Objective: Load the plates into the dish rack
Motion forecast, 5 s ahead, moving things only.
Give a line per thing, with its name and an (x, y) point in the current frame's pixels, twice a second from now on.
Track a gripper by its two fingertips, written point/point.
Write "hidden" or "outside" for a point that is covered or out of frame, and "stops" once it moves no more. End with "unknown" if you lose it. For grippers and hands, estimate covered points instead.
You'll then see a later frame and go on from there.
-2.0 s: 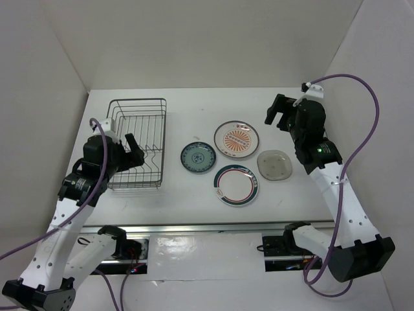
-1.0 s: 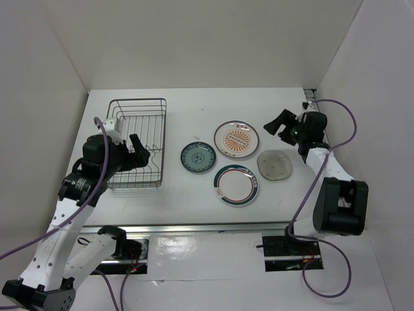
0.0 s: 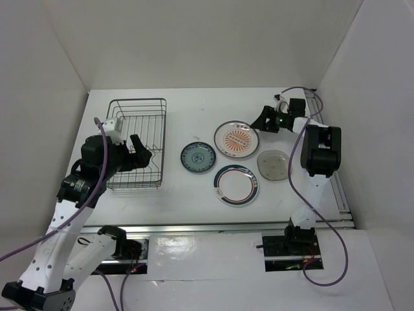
orange sunburst plate: (236, 139) (236, 139) (235, 140) (241, 137) (225, 112) (196, 115) (177, 142) (160, 145) (106, 136) (103, 129) hidden
robot's left gripper: (129, 155)/(150, 152) (128, 154)/(150, 152) (128, 154)/(150, 152) (128, 154)/(150, 152) (134, 155)/(155, 153) (145, 153)/(163, 154) (149, 149)/(162, 151) (143, 149)/(144, 149) (90, 146)/(91, 145) (90, 130)/(92, 130) (99, 140)/(100, 140)
robot's right gripper: (250, 126)/(259, 129) (247, 131)/(254, 133) (249, 134)/(251, 134) (257, 134)/(257, 134) (255, 106)/(255, 106) (211, 112)/(211, 112) (195, 128)/(195, 128) (187, 136)/(195, 129) (189, 141)/(197, 135) (191, 150)/(199, 145) (192, 152)/(200, 147)

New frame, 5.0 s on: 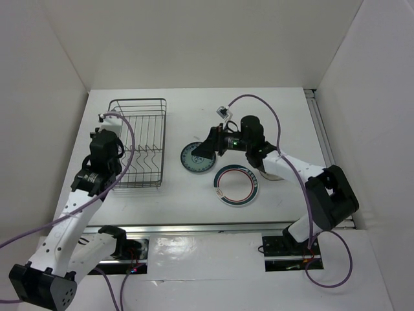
small blue patterned plate: (198, 157) (198, 157) (198, 157) (198, 157) (198, 157) (198, 157) (198, 157) (196, 159) (200, 153) (187, 138) (176, 144)
robot's left gripper: (99, 140)/(100, 140) (104, 144)/(105, 144) (111, 148)/(112, 148) (100, 150)/(124, 148) (108, 133)/(133, 132) (127, 135)/(149, 139) (129, 136)/(151, 140) (128, 137)/(151, 140) (138, 137)/(158, 141) (149, 141)/(167, 145) (151, 142)/(168, 145)
robot's right gripper: (192, 152)/(200, 147) (193, 154)/(201, 149) (193, 153)/(201, 148) (197, 152)/(206, 148) (223, 140)/(236, 141) (216, 148)/(226, 148) (210, 151)/(217, 150) (208, 154)/(209, 154) (214, 150)/(214, 150) (205, 128)/(205, 128) (190, 138)/(190, 138)

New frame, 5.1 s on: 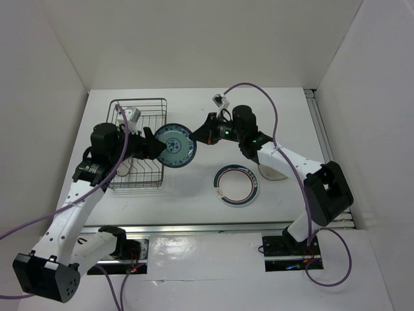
small blue patterned plate: (175, 145) (164, 142) (132, 135) (133, 143) (135, 146) (140, 150) (144, 154) stops
white plate with green and red rim: (236, 185) (236, 185) (236, 185) (236, 185) (236, 185) (236, 185) (236, 185) (236, 185) (236, 185) (234, 184) (224, 181)
robot's left gripper: (152, 142)/(166, 145) (151, 138)/(151, 138) (115, 134)/(115, 134) (120, 142)/(121, 142) (122, 144)/(123, 144) (122, 145)/(132, 144) (120, 137)/(143, 134) (133, 136)/(155, 136) (136, 137)/(157, 138) (137, 137)/(158, 138) (140, 137)/(160, 139)
robot's right gripper: (190, 136)/(190, 136) (179, 142)/(189, 136) (181, 146)/(192, 140) (190, 148)/(200, 142) (192, 148)/(202, 143) (195, 149)/(205, 144) (211, 174)/(230, 173) (239, 196)/(258, 205) (244, 196)/(259, 207) (242, 194)/(249, 200) (240, 196)/(240, 196)

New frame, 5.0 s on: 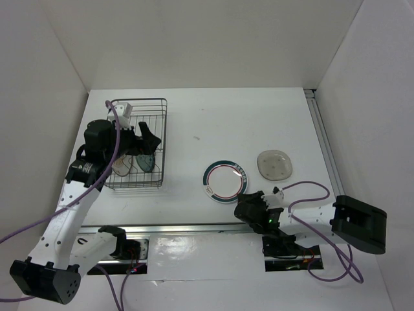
white plate with green and red rim: (225, 181) (212, 183) (201, 170) (183, 169) (162, 152) (113, 132) (112, 137) (120, 141) (124, 144) (130, 152) (131, 154)
robot's left gripper: (140, 137)/(160, 139) (156, 139)/(172, 144) (166, 145)/(179, 150) (171, 149)/(176, 150) (147, 137)/(147, 137) (99, 124)/(99, 124) (97, 131)/(97, 131) (110, 132)/(110, 132) (114, 134)/(114, 134) (116, 138)/(120, 138) (107, 136)/(131, 134)
robot's right gripper: (241, 196)/(241, 196) (230, 192)/(230, 192) (221, 178)/(221, 178) (204, 173)/(204, 173) (191, 165)/(203, 164) (193, 169)/(205, 167) (194, 172)/(206, 170) (198, 173)/(210, 170) (200, 173)/(212, 170) (202, 175)/(213, 172) (215, 167)/(229, 171)

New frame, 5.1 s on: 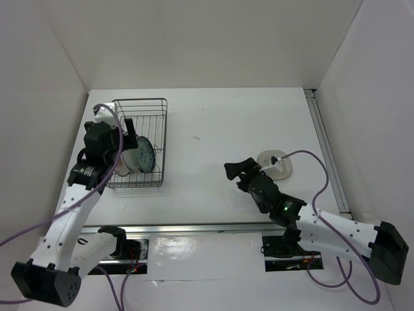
smoky glass plate: (274, 165) (274, 165) (274, 165) (275, 165) (245, 159) (215, 154) (192, 152) (178, 142) (149, 126) (135, 133) (137, 137)
robot's left gripper: (108, 133)/(133, 132) (135, 131)/(157, 136) (142, 132)/(162, 139) (143, 131)/(162, 138) (161, 137)/(175, 145) (179, 141)/(188, 148) (178, 145)/(188, 149) (179, 144)/(179, 144) (131, 122)/(131, 122) (120, 127)/(120, 127) (124, 131)/(124, 131)
robot's right gripper: (226, 164)/(239, 174) (263, 180)/(273, 197) (276, 177)/(282, 193) (280, 181)/(281, 184) (280, 178)/(280, 178) (243, 164)/(243, 164) (209, 150)/(209, 150) (199, 149)/(214, 149) (205, 153)/(220, 153) (215, 158)/(230, 158) (221, 153)/(234, 154)

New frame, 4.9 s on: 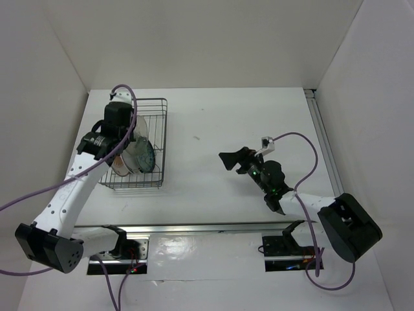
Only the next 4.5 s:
smoky glass plate: (136, 136) (139, 140) (143, 142) (143, 144) (143, 146) (143, 147) (144, 148) (151, 155) stops
robot's left gripper: (123, 131)/(123, 131) (127, 133)/(127, 133) (131, 135)/(131, 135) (132, 136)/(132, 136) (133, 137)/(133, 137) (132, 137)/(132, 137) (133, 138)/(133, 138) (131, 139)/(143, 139) (129, 136)/(152, 135) (111, 137)/(135, 136)
robot's right gripper: (220, 153)/(234, 154) (223, 154)/(235, 155) (225, 156)/(237, 158) (227, 155)/(238, 157) (228, 154)/(239, 157) (229, 154)/(239, 156) (229, 155)/(240, 157) (229, 155)/(240, 157) (220, 142)/(236, 142) (241, 133)/(264, 134)

